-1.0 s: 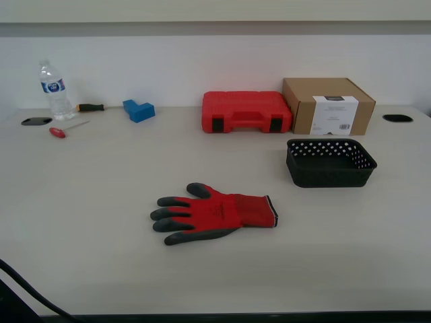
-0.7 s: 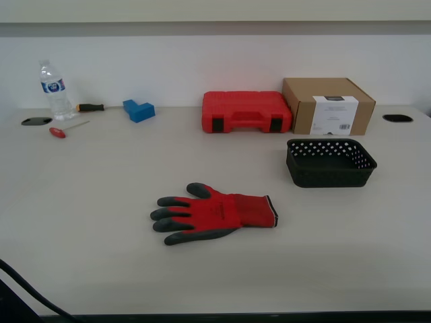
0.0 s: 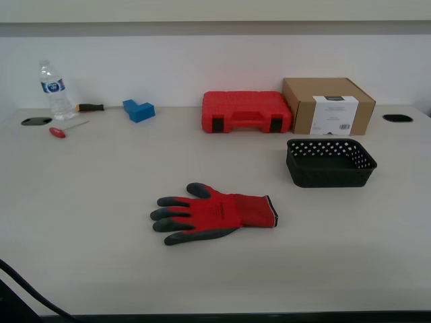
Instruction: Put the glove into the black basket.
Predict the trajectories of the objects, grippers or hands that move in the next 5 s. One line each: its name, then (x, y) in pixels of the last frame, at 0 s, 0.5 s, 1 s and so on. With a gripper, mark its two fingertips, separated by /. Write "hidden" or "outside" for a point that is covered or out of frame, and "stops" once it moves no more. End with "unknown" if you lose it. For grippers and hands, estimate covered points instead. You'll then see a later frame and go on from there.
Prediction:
red and black work glove: (213, 214) (213, 214) (213, 214) (213, 214) (213, 214) (219, 212) (234, 208) (242, 205) (281, 157) (321, 110) (325, 131)
robot's right gripper: outside outside (324, 57)/(324, 57) (239, 130)/(239, 130) (218, 192)/(218, 192) (231, 218)/(241, 214) (245, 216)/(259, 204) (255, 221)/(255, 221) (246, 135)/(247, 135) (331, 106)/(331, 105) (338, 136)/(339, 136)

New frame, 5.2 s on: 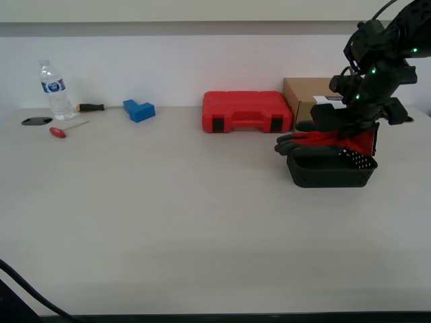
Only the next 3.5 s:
red and black work glove: (328, 141) (329, 151) stops
robot's right gripper: (339, 137)/(341, 137) (332, 137)/(349, 135) (333, 103)/(349, 102) stops

